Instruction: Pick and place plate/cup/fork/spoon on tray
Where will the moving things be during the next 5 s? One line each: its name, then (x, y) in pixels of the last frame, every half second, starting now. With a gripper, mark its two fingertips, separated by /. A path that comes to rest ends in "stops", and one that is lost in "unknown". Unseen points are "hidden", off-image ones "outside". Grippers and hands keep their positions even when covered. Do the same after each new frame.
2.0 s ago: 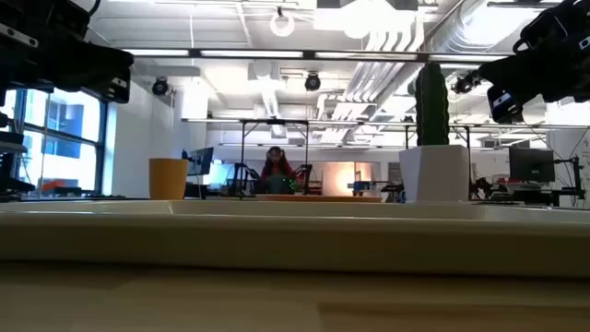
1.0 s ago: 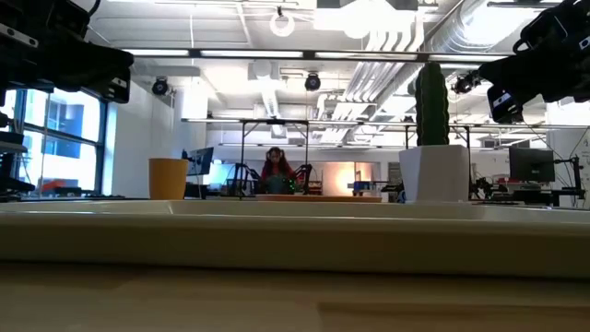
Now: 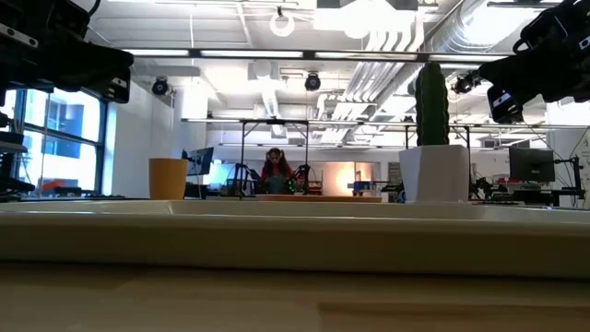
robot's left gripper: (131, 58)/(131, 58) (131, 59)/(131, 59) (144, 62)/(144, 62) (150, 42)/(150, 42) (160, 52)/(160, 52) (174, 66)/(174, 63) (198, 69)/(202, 59) (208, 75)/(214, 63) (206, 78)/(212, 67) (204, 84)/(211, 73) (203, 85)/(210, 74)
robot's right gripper: (482, 72)/(481, 72) (482, 72)/(481, 72) (482, 72)/(481, 72) (467, 62)/(467, 62) (456, 79)/(456, 79) (420, 29)/(420, 29) (392, 61)/(392, 62) (370, 144)/(393, 155) (364, 189)/(391, 199) (361, 207)/(385, 215) (371, 211)/(375, 213)

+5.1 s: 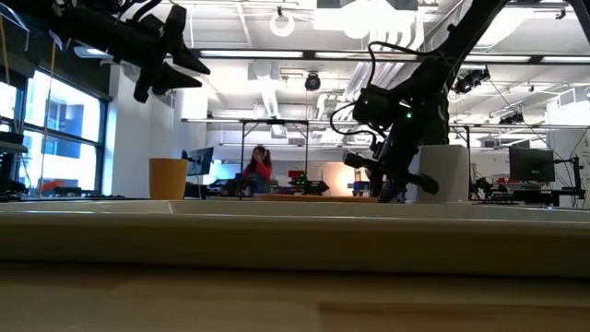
orange plate: (318, 200) (310, 196) (316, 158) (317, 95) (319, 132) (320, 189) (333, 203) (339, 205) stops
robot's left gripper: (203, 85)/(210, 74) (205, 91)/(211, 81) (203, 97)/(210, 87) (210, 95)/(216, 81) (207, 82)/(214, 65) (203, 82)/(210, 64) (204, 84)/(211, 67) (207, 78)/(213, 60) (209, 51)/(213, 30) (212, 56)/(217, 35) (213, 60)/(218, 40)
robot's right gripper: (370, 211)/(371, 212) (367, 196)/(367, 196) (371, 156)/(371, 156) (371, 94)/(371, 94) (387, 157)/(387, 157) (394, 204)/(394, 204) (406, 208)/(407, 208) (401, 171)/(419, 178) (512, 134)/(485, 136) (539, 168)/(502, 167) (554, 214)/(516, 212)

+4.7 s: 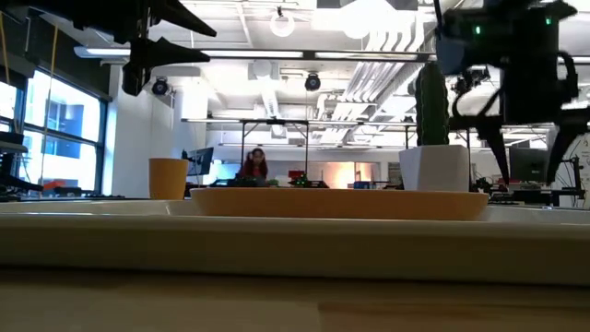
orange-handled fork: hidden hidden hidden hidden hidden (424, 55) (417, 67) (405, 88) (383, 89) (366, 73) (368, 74)
robot's left gripper: (212, 57)/(217, 35) (215, 65)/(221, 46) (222, 76)/(228, 59) (225, 82)/(231, 66) (240, 88)/(246, 72) (306, 58)/(310, 38) (342, 37)/(344, 17) (388, 60)/(392, 44) (380, 98)/(385, 89) (381, 90)/(385, 79) (380, 75)/(383, 67)
robot's right gripper: (548, 190)/(510, 188) (549, 220)/(518, 217) (535, 220)/(533, 220) (580, 177)/(580, 177) outside (527, 83)/(527, 83) (473, 89)/(473, 89) (474, 101)/(474, 101) (469, 98)/(469, 98) (425, 72)/(425, 72) (441, 85)/(441, 85)

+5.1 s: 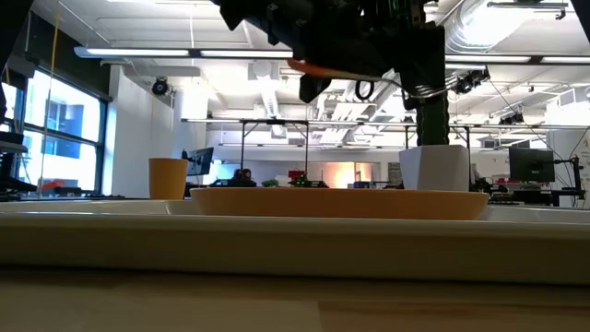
orange-handled fork: (371, 78) (371, 92) (372, 94) (368, 98) (345, 103) (228, 94) (163, 154) (134, 189) (147, 209) (155, 217) (155, 217)
robot's left gripper: (380, 75)/(383, 67) (372, 90)/(375, 85) (375, 91)/(378, 83) (374, 103)/(374, 103) (354, 108)/(355, 108) (240, 105)/(240, 105) (184, 154)/(184, 154) (158, 203)/(158, 203) (136, 217)/(147, 211) (139, 172)/(151, 162) (122, 104)/(131, 89)
robot's right gripper: (442, 88)/(442, 88) (441, 91)/(441, 91) (437, 93)/(437, 93) (435, 95)/(435, 95) (407, 103)/(409, 111) (382, 61)/(388, 69) (380, 41)/(386, 51) (386, 62)/(392, 71) (373, 53)/(380, 65) (366, 34)/(373, 47) (336, 20)/(341, 41)

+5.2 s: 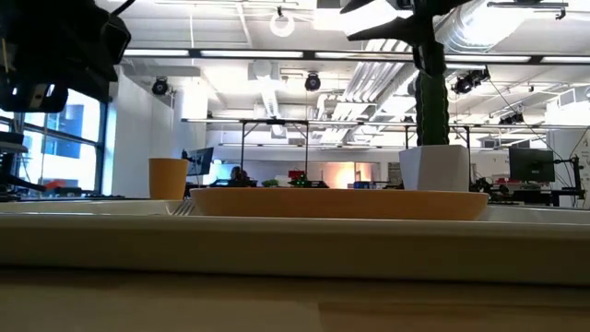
robot's left gripper: (106, 98)/(113, 83) outside outside outside outside outside outside outside outside outside outside
robot's right gripper: (341, 17)/(348, 38) (255, 22)/(264, 36) outside outside outside/(170, 13) (182, 26)/(200, 39) (181, 15)/(207, 35) outside/(214, 14) outside outside outside

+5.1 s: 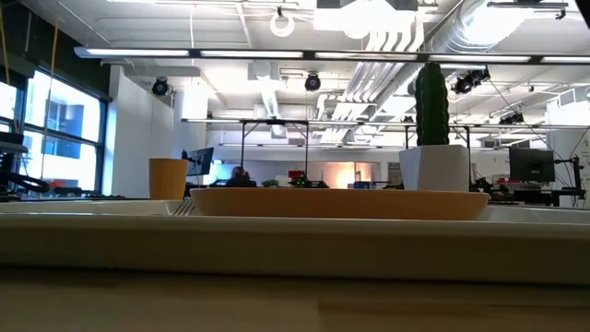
orange-handled spoon: hidden hidden hidden hidden hidden hidden hidden hidden (248, 12) (249, 32) (249, 39)
robot's left gripper: outside outside outside outside outside outside outside outside (237, 4)/outside (268, 35)/(270, 28) (266, 30)/(268, 21)
robot's right gripper: outside outside outside outside outside outside outside outside (292, 11)/(292, 11) (291, 29)/(291, 29) (290, 36)/(290, 36)

